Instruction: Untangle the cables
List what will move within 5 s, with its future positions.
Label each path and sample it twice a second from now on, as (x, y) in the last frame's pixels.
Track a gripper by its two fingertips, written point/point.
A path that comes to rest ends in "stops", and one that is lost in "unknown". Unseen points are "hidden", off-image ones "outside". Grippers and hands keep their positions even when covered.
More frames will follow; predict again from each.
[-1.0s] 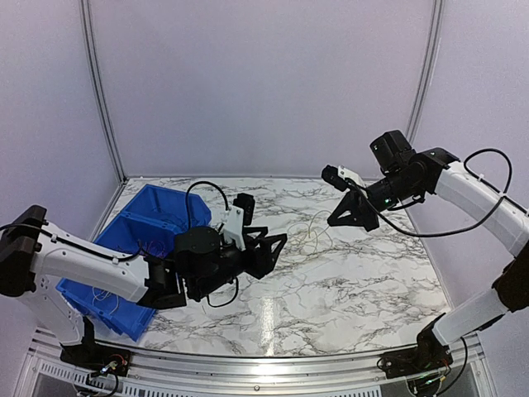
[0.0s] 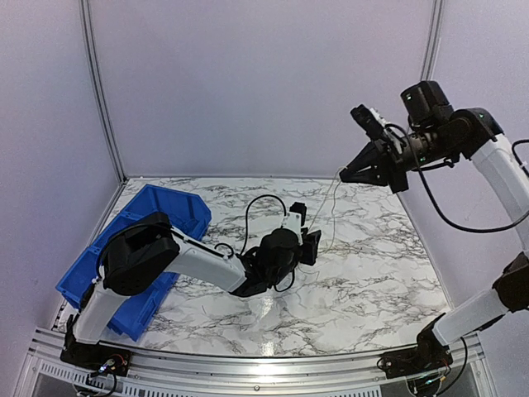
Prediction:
yellow cable: (326, 222) (339, 176) (359, 153) (372, 197) (322, 233) (309, 255) (307, 258) (230, 231) (101, 205) (95, 244) (91, 282)
robot's left gripper: (305, 230)/(318, 233) (281, 231)/(292, 231) (269, 237)/(279, 237) (264, 239)/(276, 240) (257, 212)/(272, 216) (289, 210)/(303, 224) (310, 233)/(310, 233) (213, 151)/(213, 151) (79, 133)/(79, 133) (57, 172)/(57, 172) (78, 230)/(78, 230)
robot's right gripper: (341, 178)/(341, 178) (365, 149)/(365, 149) (408, 125)/(407, 124) (397, 149)/(397, 148) (358, 207)/(358, 207) (326, 226)/(326, 225) (322, 232)/(321, 222) (328, 254)/(329, 238) (326, 259)/(329, 244) (326, 263)/(329, 248) (324, 269)/(327, 254)

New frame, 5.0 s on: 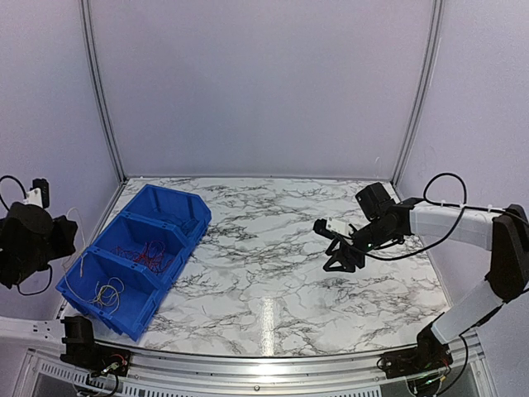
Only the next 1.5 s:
yellow cable: (90, 280) (96, 289) (111, 298) (115, 300)
robot's left gripper: (76, 225)/(76, 225) (87, 264)/(89, 263) (85, 250)/(107, 245) (128, 191)/(163, 195)
robot's right gripper: (324, 269)/(327, 254) (322, 274)/(324, 259) (323, 274)/(324, 258) (361, 178)/(385, 164)

